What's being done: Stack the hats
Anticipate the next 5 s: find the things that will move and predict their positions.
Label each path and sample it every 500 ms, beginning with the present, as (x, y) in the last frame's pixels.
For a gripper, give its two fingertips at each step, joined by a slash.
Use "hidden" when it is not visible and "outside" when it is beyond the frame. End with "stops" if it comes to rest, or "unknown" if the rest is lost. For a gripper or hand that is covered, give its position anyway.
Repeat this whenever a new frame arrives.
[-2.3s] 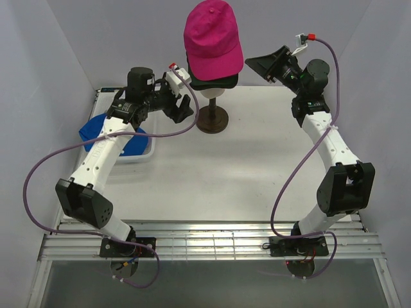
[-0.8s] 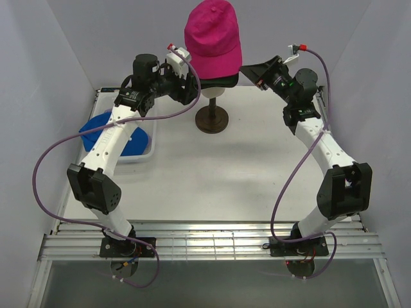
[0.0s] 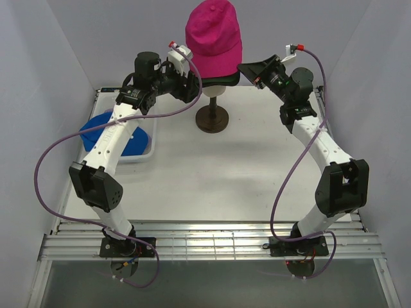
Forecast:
robot's left gripper: (189, 81)/(201, 91) (188, 81)/(201, 91) (189, 79)/(201, 89) (189, 79)/(202, 89) (189, 80)/(202, 90) (189, 81)/(202, 90) (189, 81)/(202, 91) (189, 82)/(201, 91) (189, 81)/(201, 90) (187, 83)/(201, 94) (179, 74)/(188, 83)
robot's right gripper: (239, 65)/(239, 66) (239, 70)/(239, 70) (238, 74)/(240, 76) (250, 36)/(258, 40) (243, 14)/(247, 16) (234, 23)/(238, 25) (244, 17)/(245, 18) (234, 29)/(234, 29) (238, 35)/(238, 35) (243, 39)/(247, 41) (255, 37)/(265, 39)

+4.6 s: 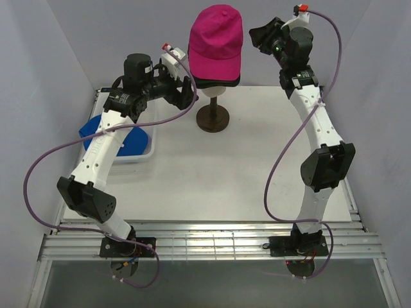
robot's left gripper: (184, 84)/(198, 97) (167, 41)/(181, 52) (177, 48)/(187, 52) (167, 12)/(177, 21) (189, 32)/(194, 36) (192, 41)/(192, 41) (193, 42)/(193, 42) (194, 42)/(194, 42) stops
robot's right gripper: (251, 31)/(257, 34) (250, 50)/(261, 52) (243, 58)/(253, 58) (242, 63)/(252, 62) (235, 65)/(244, 63) (235, 64)/(244, 63) (237, 19)/(247, 18) (231, 19)/(234, 19) (233, 18)/(233, 18) (232, 21)/(241, 27) (250, 12)/(262, 20)

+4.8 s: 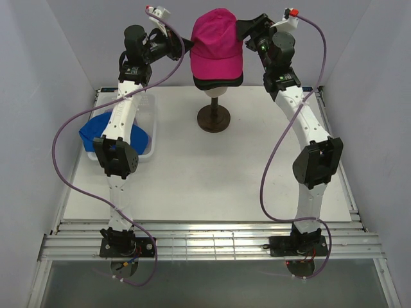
blue cap: (114, 134) (114, 134) (114, 134) (114, 134) (114, 134) (114, 134) (113, 130) (111, 120) (115, 104) (118, 90) (122, 96)
robot's left gripper: (194, 44)/(195, 44) (189, 44)/(195, 47) (180, 45)/(190, 50) (118, 70)/(139, 74) (79, 139)/(101, 138) (83, 143)/(94, 140) (86, 130)/(88, 130) (91, 114)/(91, 113) (93, 82)/(93, 82) (99, 72)/(99, 72) (104, 76)/(104, 76)
robot's right gripper: (239, 21)/(250, 29) (255, 34)/(266, 38) (248, 58)/(260, 61) (266, 80)/(278, 82) (260, 112)/(271, 111) (255, 115)/(266, 114) (249, 116)/(261, 114) (246, 119)/(258, 116) (204, 152)/(213, 136) (146, 143)/(155, 126) (140, 113)/(150, 103)

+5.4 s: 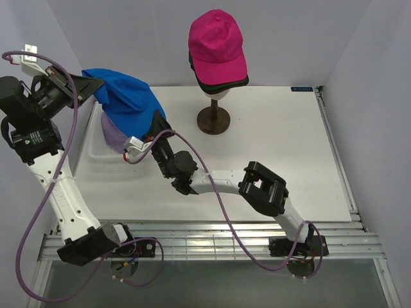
blue cap: (126, 103) (161, 136) (189, 163) (189, 165) (190, 165) (192, 165) (193, 166) (205, 150) (237, 109) (269, 67) (254, 22)
robot's left gripper: (102, 79)/(102, 79) (101, 122)/(115, 115) (144, 133)/(158, 141) (176, 129)/(186, 148) (197, 141)/(198, 147) (200, 143)/(200, 143) (199, 144)/(199, 144) (199, 144)/(199, 144) (189, 121)/(199, 141) (184, 117)/(195, 137) (183, 119)/(195, 138)
robot's right gripper: (154, 111)/(155, 110) (180, 137)/(180, 136) (206, 177)/(207, 177) (207, 177)/(207, 176) (208, 173)/(209, 173) (210, 166)/(221, 150) (212, 152)/(219, 143) (214, 150)/(215, 150) (262, 149)/(262, 149) (285, 68)/(285, 68) (269, 21)/(269, 21)

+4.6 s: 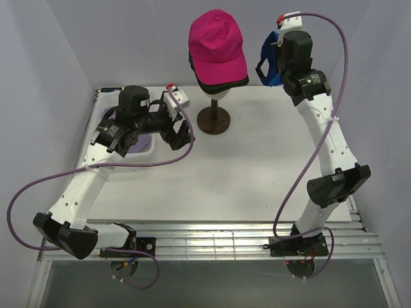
blue cap: (275, 59) (249, 13) (222, 5) (224, 17) (221, 28) (216, 31) (215, 35) (216, 38) (216, 39) stops
robot's left gripper: (183, 118)/(195, 138) (183, 119)/(195, 138) (182, 123)/(193, 142) (181, 122)/(193, 141) (180, 123)/(192, 142) (179, 124)/(192, 143) (179, 124)/(191, 142) (179, 125)/(191, 144) (179, 124)/(191, 143) (178, 122)/(191, 140) (166, 99)/(184, 115)
robot's right gripper: (285, 57)/(285, 57) (259, 18)/(260, 18) (233, 17)/(233, 17) (232, 32)/(232, 32) (225, 45)/(225, 45) (220, 50)/(220, 50) (217, 56)/(217, 56) (218, 65)/(218, 56) (218, 77)/(220, 58) (227, 79)/(243, 61) (206, 42)/(224, 33)

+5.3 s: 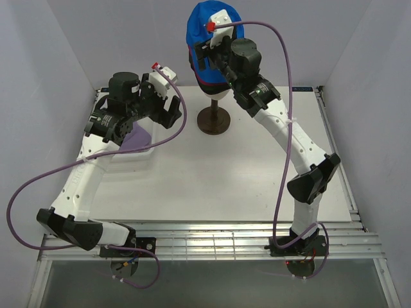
robot's left gripper: (164, 98)/(181, 113) (164, 97)/(181, 111) (181, 47)/(191, 53) (175, 37)/(183, 48) (177, 29)/(185, 42) (184, 33)/(190, 45) (184, 33)/(190, 44) (192, 44)/(192, 44) (191, 49)/(191, 49) (191, 56)/(191, 56) (189, 60)/(189, 60)
robot's right gripper: (196, 48)/(217, 37) (199, 53)/(220, 38) (228, 50)/(253, 36) (236, 78)/(256, 66) (240, 81)/(260, 71) (243, 81)/(263, 71) (244, 82)/(264, 71) (242, 83)/(262, 73) (235, 73)/(252, 67) (232, 62)/(248, 59) (232, 56)/(247, 55)

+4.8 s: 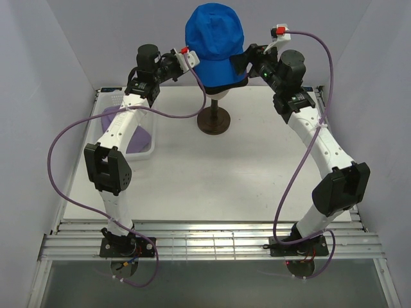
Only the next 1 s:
robot's left gripper: (191, 60)/(191, 60) (165, 59)/(168, 62) (89, 96)/(111, 99)
robot's right gripper: (231, 57)/(246, 55) (239, 53)/(257, 50) (246, 68)/(265, 62)

